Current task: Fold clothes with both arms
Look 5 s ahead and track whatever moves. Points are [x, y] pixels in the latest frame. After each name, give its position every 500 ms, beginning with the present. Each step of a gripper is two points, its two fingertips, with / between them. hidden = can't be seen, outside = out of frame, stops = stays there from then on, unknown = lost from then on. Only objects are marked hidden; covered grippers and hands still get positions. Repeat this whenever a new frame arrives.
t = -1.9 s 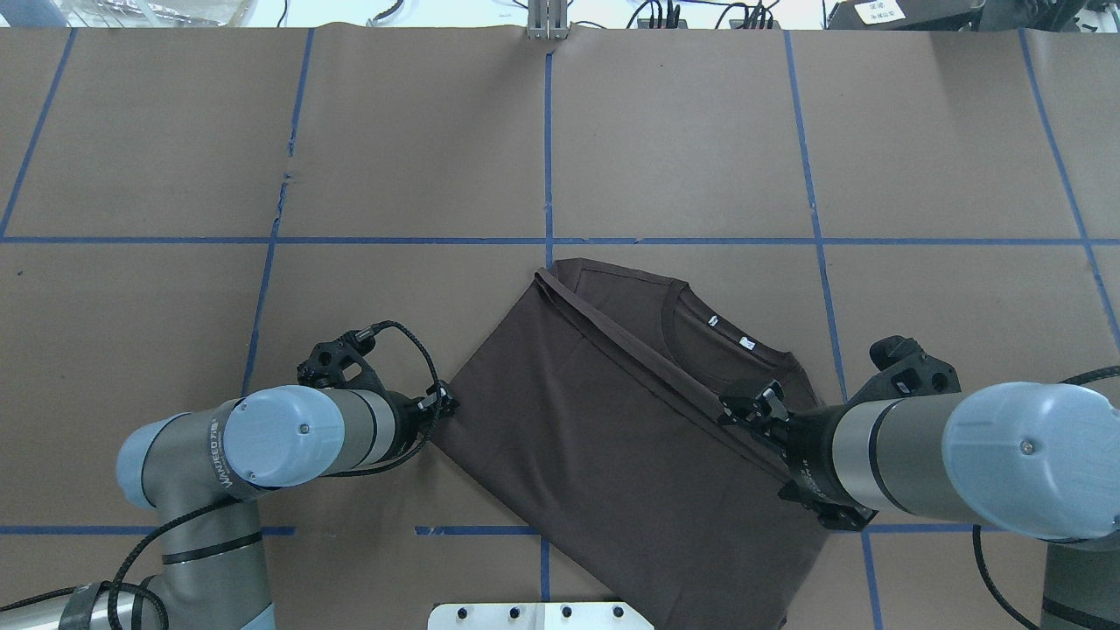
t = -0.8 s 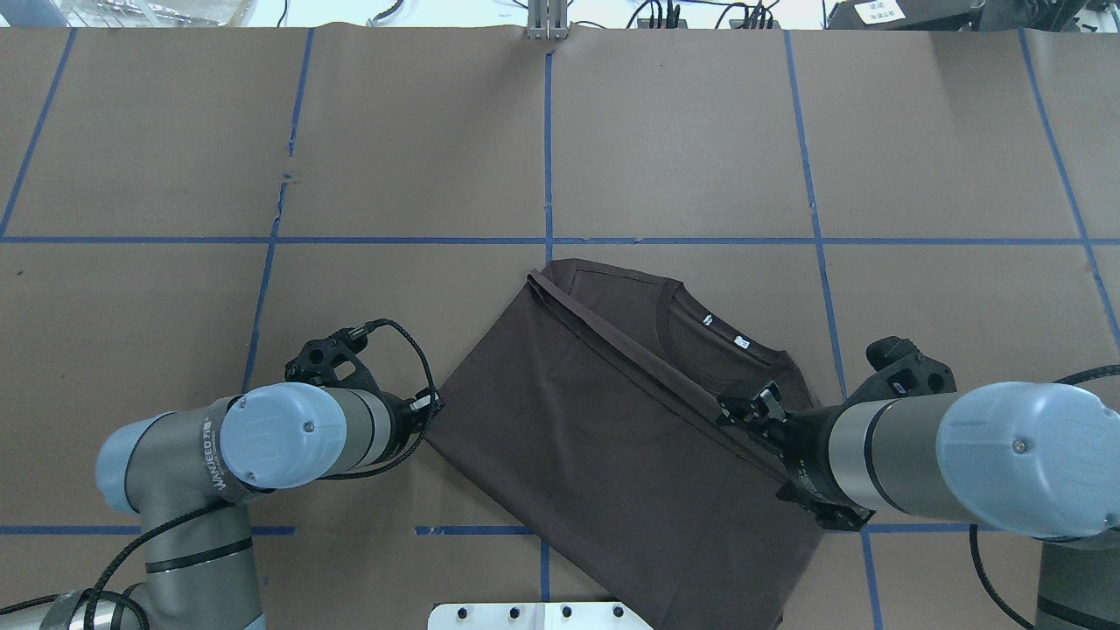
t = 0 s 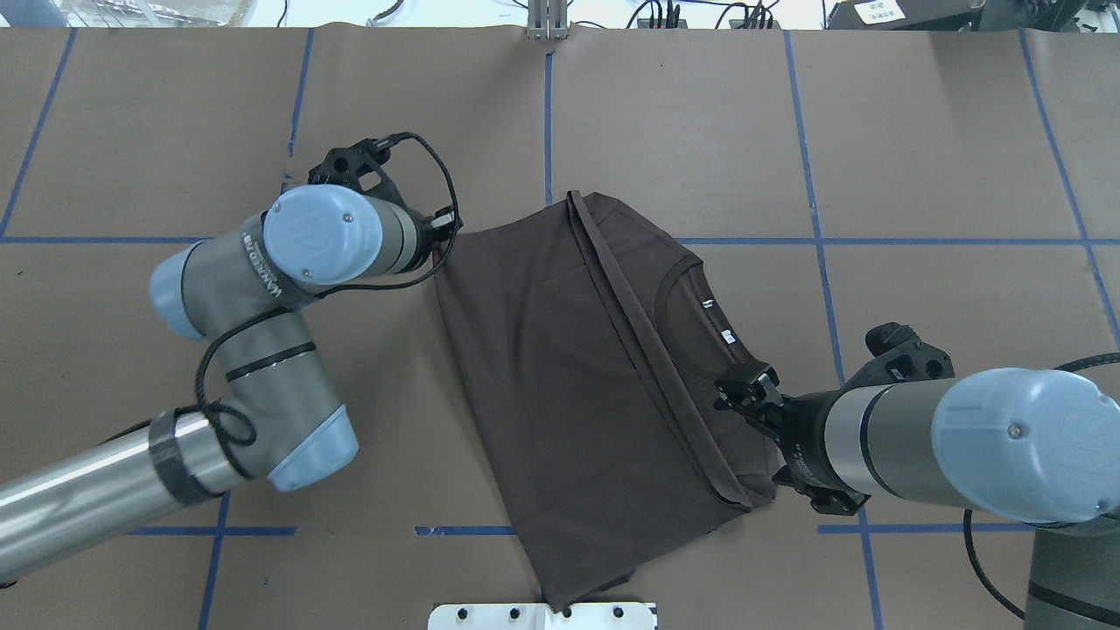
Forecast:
dark brown t-shirt: [597, 389] [575, 333] stops
robot's left gripper: [433, 240]/[434, 239] [462, 138]/[465, 137] [430, 173]/[468, 147] [389, 214]/[428, 185] [384, 221]/[423, 191] [383, 224]/[422, 194] stops
robot's right gripper: [722, 404]/[776, 471] [700, 372]/[750, 440] [655, 357]/[706, 421] [622, 409]/[688, 442] [630, 466]/[701, 468] [630, 480]/[699, 472] [641, 481]/[708, 466] [716, 478]/[783, 457] [724, 452]/[791, 431] [679, 404]/[751, 403] [645, 418]/[700, 457]

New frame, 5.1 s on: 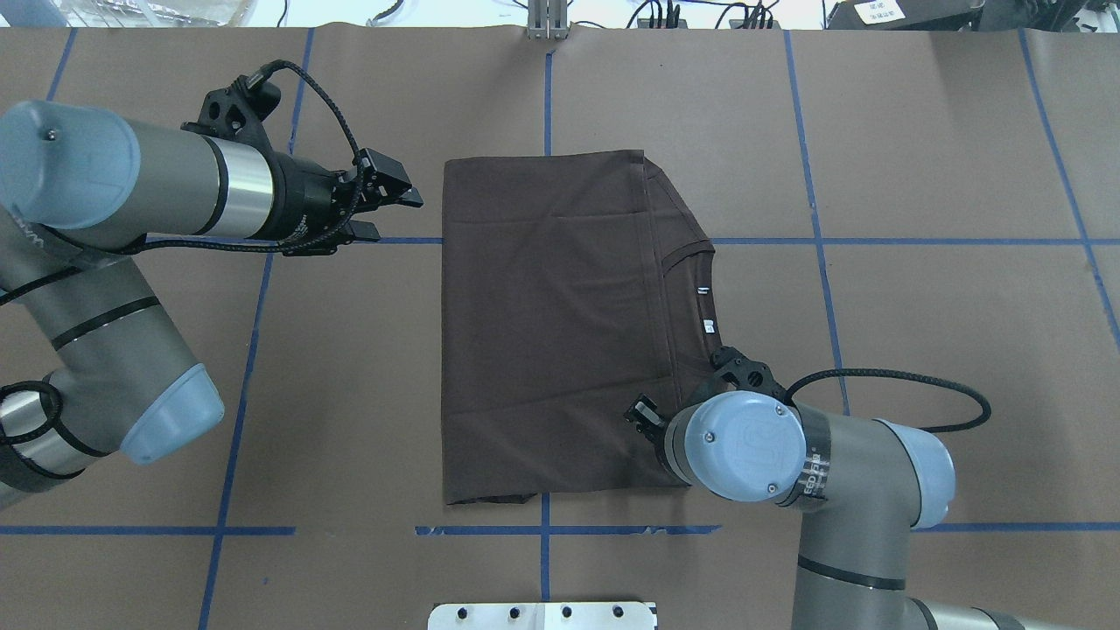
robot's left gripper: [378, 230]/[418, 199] [379, 230]/[419, 198] [380, 229]/[419, 197] [380, 229]/[419, 196] [381, 228]/[420, 195] [383, 242]/[421, 205] [416, 381]/[458, 349] [427, 484]/[470, 456] [424, 502]/[467, 476] [428, 505]/[463, 484] [447, 502]/[456, 496]
robot's right gripper: [646, 426]/[695, 466] [659, 443]/[697, 479] [665, 446]/[700, 480] [669, 450]/[701, 481] [681, 465]/[684, 468] [674, 467]/[677, 470] stops

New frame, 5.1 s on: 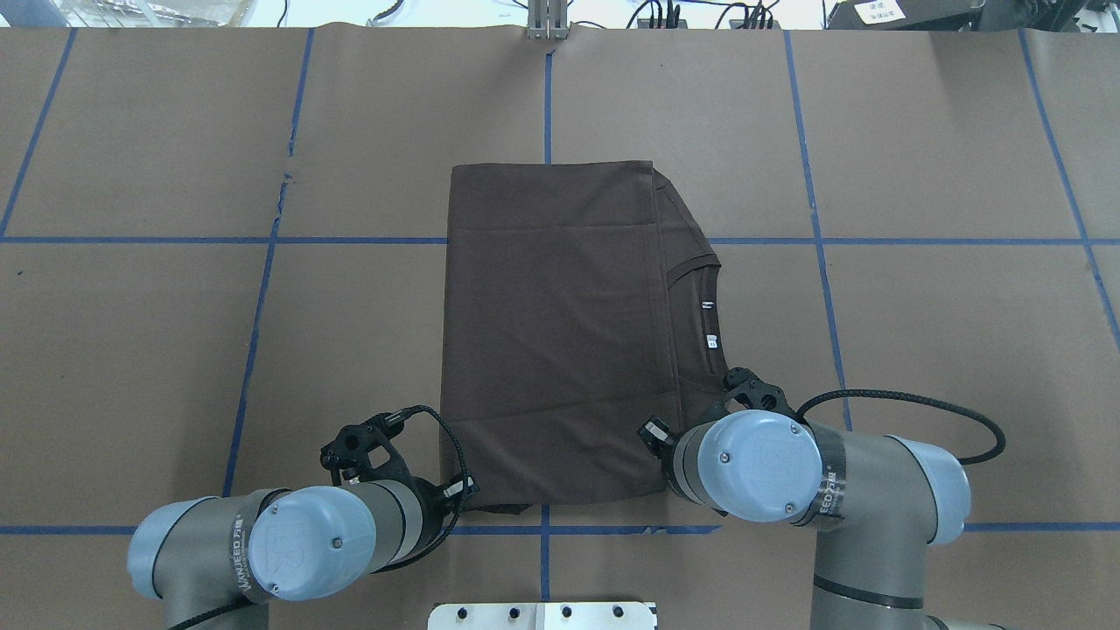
dark brown t-shirt: [576, 338] [579, 344] [584, 358] [586, 351] [585, 324] [583, 297] [583, 281] stops
robot's left gripper: [453, 500]/[453, 499] [452, 495]/[453, 495] [448, 498]/[449, 498] [452, 411]/[453, 411] [450, 293]/[451, 293] [455, 243]/[456, 243] [431, 159]/[455, 149] [392, 138]/[448, 114] [477, 220]/[508, 212] [520, 266]/[520, 266] [517, 262]/[518, 262]
robot's right gripper: [671, 465]/[674, 468] [675, 465]/[678, 468] [683, 479]/[686, 482] [687, 431]/[690, 434] [685, 322]/[688, 325] [669, 254]/[671, 257] [653, 159]/[665, 174] [668, 97]/[708, 140] [689, 112]/[733, 158] stops

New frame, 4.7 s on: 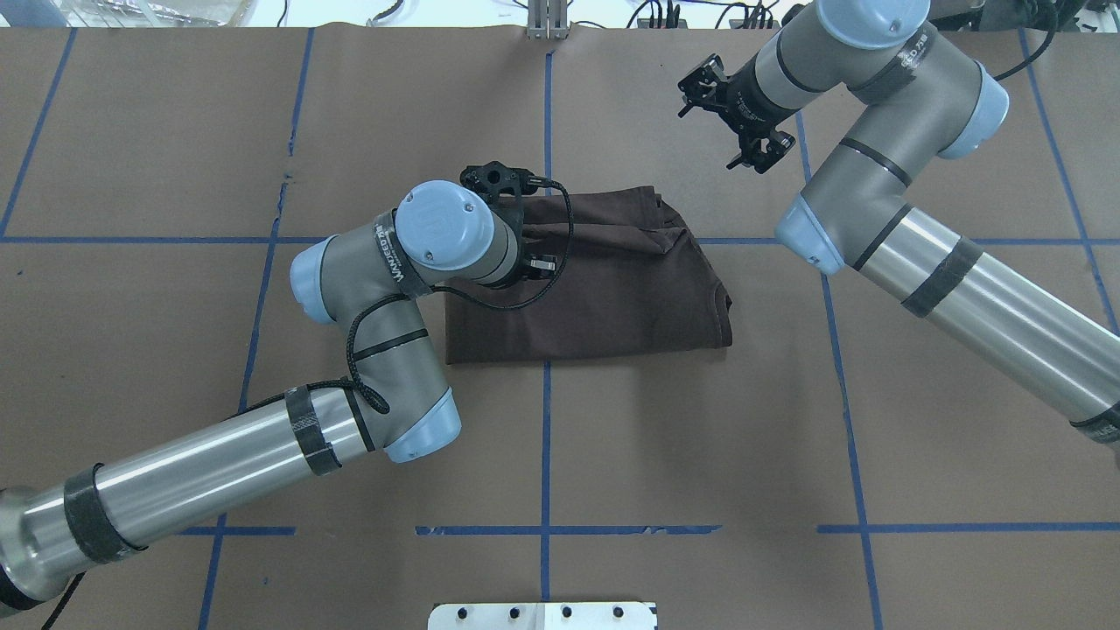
robot's left gripper: [523, 273]/[523, 273] [508, 226]/[508, 226] [501, 125]/[501, 125] [499, 103]/[499, 103] [472, 114]/[472, 114] [464, 119]/[464, 119] [449, 116]/[449, 116] [346, 114]/[346, 114] [176, 93]/[176, 93] [41, 130]/[43, 131] outside
robot's right gripper: [685, 116]/[729, 163] [684, 119]/[728, 165] [674, 133]/[718, 180] [631, 181]/[675, 226] [603, 239]/[620, 255] [618, 214]/[618, 214] [684, 138]/[684, 138] [826, 101]/[826, 101] [989, 94]/[989, 94] [1113, 136]/[1113, 136] outside

